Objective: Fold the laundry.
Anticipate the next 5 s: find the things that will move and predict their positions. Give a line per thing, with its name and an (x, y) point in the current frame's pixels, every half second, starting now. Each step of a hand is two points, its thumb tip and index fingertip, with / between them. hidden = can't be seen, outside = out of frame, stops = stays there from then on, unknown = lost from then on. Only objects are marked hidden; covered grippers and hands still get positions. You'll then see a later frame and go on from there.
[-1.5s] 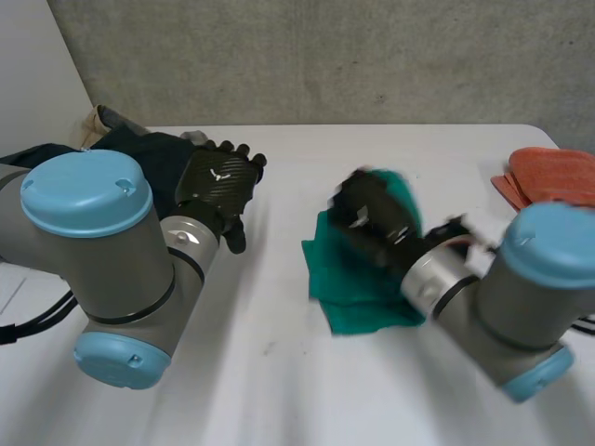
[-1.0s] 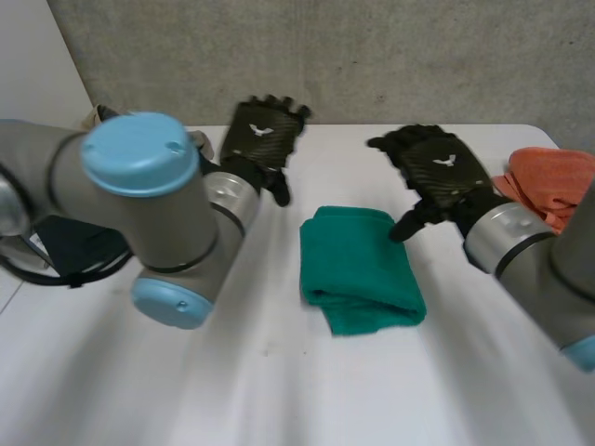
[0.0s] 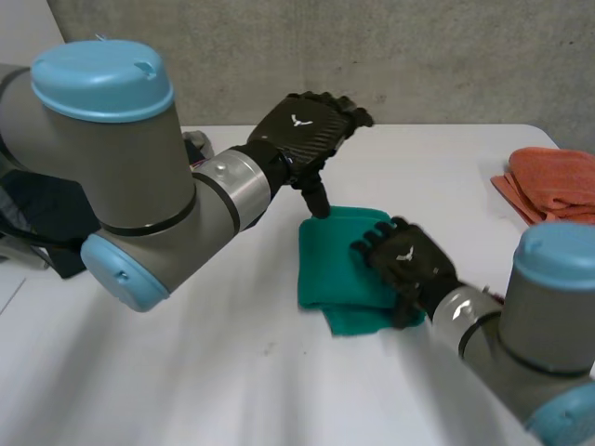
green towel: (359, 269) (403, 200) (448, 130) (493, 108) (542, 157) (571, 186) stops
dark navy shorts: (116, 190) (116, 190) (116, 190) (116, 190) (116, 190) (119, 189) (127, 185) (166, 197) (225, 219) (285, 240) (351, 231)
left robot hand: (322, 215)/(371, 123) (320, 204)/(371, 108) (317, 192)/(372, 93) (320, 188)/(377, 85) (329, 195)/(389, 90) (279, 190)/(331, 100) (141, 167)/(166, 118) (108, 185)/(126, 147) (145, 230)/(170, 183) (182, 275)/(213, 220) (202, 286)/(238, 223)
right robot hand: (398, 324)/(353, 246) (436, 236)/(404, 177) (474, 148)/(455, 107) (497, 95)/(485, 65) outside outside (451, 257)/(403, 180) (443, 259)/(401, 191) (429, 261)/(398, 209) (415, 264)/(395, 227) (446, 215)/(431, 165)

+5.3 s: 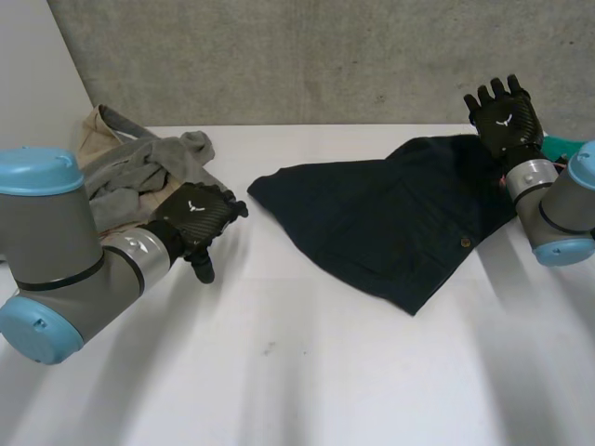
dark navy shorts: (392, 214) (392, 214) (392, 210) (381, 223) (354, 205) (307, 130) (338, 84) (297, 146) (325, 202) (353, 257) (352, 247)
left robot hand: (207, 280)/(245, 213) (212, 266)/(247, 196) (214, 259)/(248, 189) (225, 255)/(251, 204) (194, 177)/(208, 148) (82, 19)/(100, 7) outside (186, 119)/(193, 93) (218, 155)/(228, 125) (249, 190)/(263, 156) (256, 192)/(277, 133)
right robot hand: (483, 165)/(468, 97) (416, 269)/(410, 217) (396, 290)/(391, 255) (389, 238)/(375, 208) (408, 164)/(390, 134) (516, 54)/(495, 28) outside (444, 138)/(433, 111) (459, 187)/(443, 160) (474, 237)/(454, 209) (458, 263)/(441, 228)

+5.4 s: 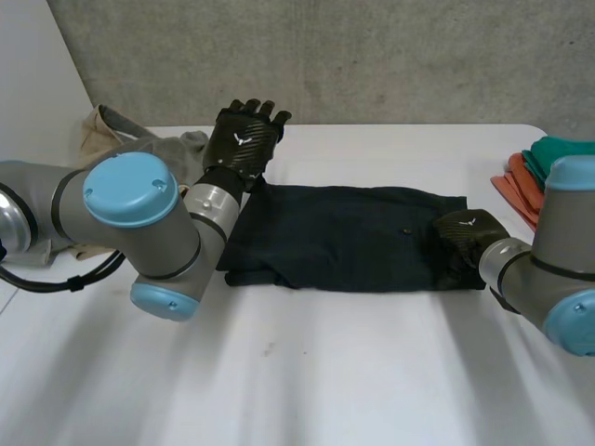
dark navy shorts: (351, 239) (351, 239) (366, 241) (370, 244) (349, 249) (348, 253) (348, 253) (348, 253) (342, 231) (432, 201) (546, 170)
left robot hand: (262, 192)/(287, 115) (260, 192)/(283, 108) (260, 193)/(280, 101) (259, 187)/(278, 90) (269, 181)/(288, 86) (295, 231)/(322, 153) (300, 241)/(337, 170) (323, 208)/(371, 108) (323, 208)/(371, 104) (313, 197)/(358, 91) (303, 182)/(343, 73)
right robot hand: (444, 283)/(431, 243) (500, 269)/(480, 230) (497, 247)/(478, 208) (424, 243)/(408, 216) (370, 238)/(357, 172) (395, 254)/(379, 175) (412, 255)/(388, 182) (384, 303)/(365, 234) (368, 255)/(354, 212) outside outside

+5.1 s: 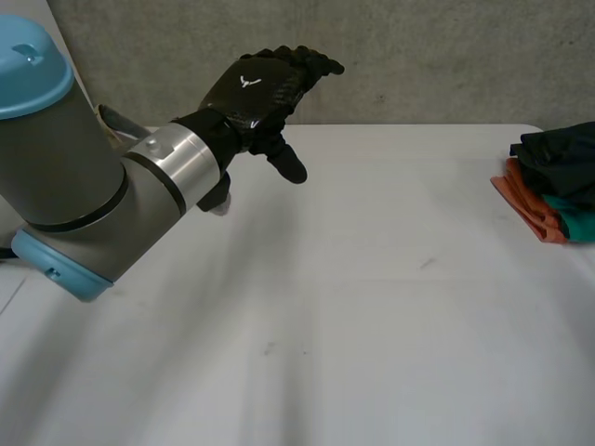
gray towel: (119, 193) (119, 193) (119, 193) (135, 184) (147, 127) (239, 238) (268, 279) (269, 277) (254, 243) (318, 234) (308, 266)
left robot hand: (301, 179)/(341, 70) (314, 167)/(361, 42) (153, 169)/(177, 73) (88, 198)/(103, 158) (106, 70)/(120, 48) (206, 197)/(224, 150) (230, 297)/(247, 237) (244, 299)/(257, 257) (208, 219)/(217, 184) (185, 210)/(198, 179) (199, 256)/(216, 223)
right robot hand: outside outside (430, 262)/(386, 180) (430, 294)/(385, 214) (435, 297)/(394, 217) (449, 279)/(422, 195) (400, 323)/(379, 235) (341, 355)/(324, 272) (347, 269)/(338, 241) (426, 182)/(408, 152) (433, 233)/(405, 184)

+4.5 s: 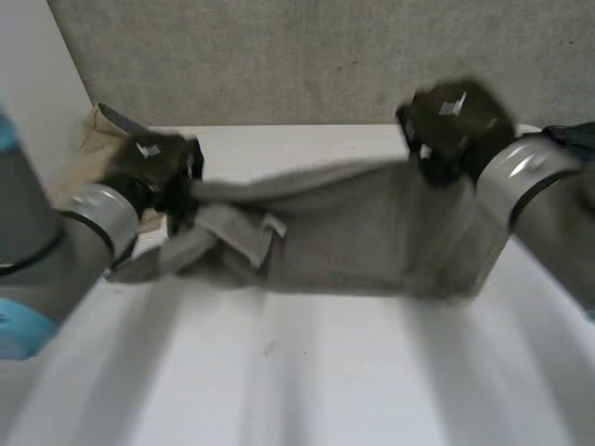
gray towel: (321, 234) (307, 267) (302, 245) (302, 64) (302, 195) (298, 238) (292, 248) (285, 260) stops
left robot hand: (184, 210)/(197, 178) (200, 258)/(217, 225) (199, 238)/(218, 204) (169, 58)/(184, 36) (180, 222)/(203, 177) (192, 295)/(203, 249) (183, 271)/(194, 231) (170, 233)/(184, 200) (168, 226)/(183, 194) stops
right robot hand: (430, 178)/(411, 149) (433, 235)/(405, 185) (421, 238)/(393, 192) (475, 64)/(459, 40) (442, 224)/(424, 195) (434, 274)/(413, 243) (451, 263)/(424, 222) (471, 248)/(438, 195) (455, 265)/(425, 214) (430, 291)/(405, 245) (405, 316)/(385, 276)

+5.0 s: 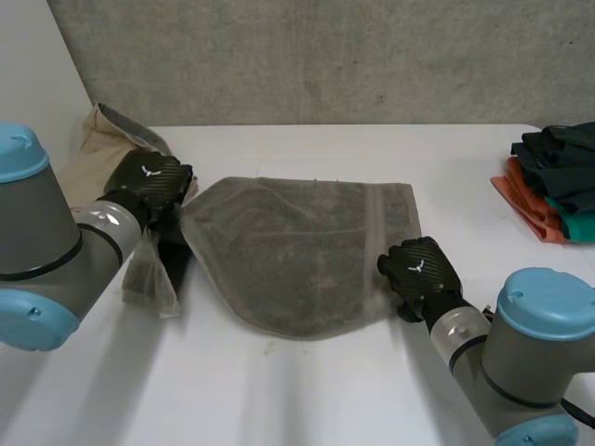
gray towel: (284, 256) (304, 262) (318, 267) (325, 265) (311, 42) (323, 200) (333, 287) (337, 279) (337, 279) (355, 281) (387, 284)
left robot hand: (171, 226)/(185, 195) (172, 275)/(188, 245) (171, 319)/(186, 285) (134, 359)/(152, 327) outside outside (141, 310)/(166, 274) (181, 240)/(205, 192) (191, 224)/(217, 166) (190, 224)/(214, 158) (190, 229)/(212, 151)
right robot hand: (405, 316)/(385, 276) (479, 266)/(452, 227) (509, 247)/(483, 208) (511, 246)/(486, 210) outside outside (540, 299)/(505, 266) (516, 252)/(488, 198) (488, 230)/(464, 162) outside outside

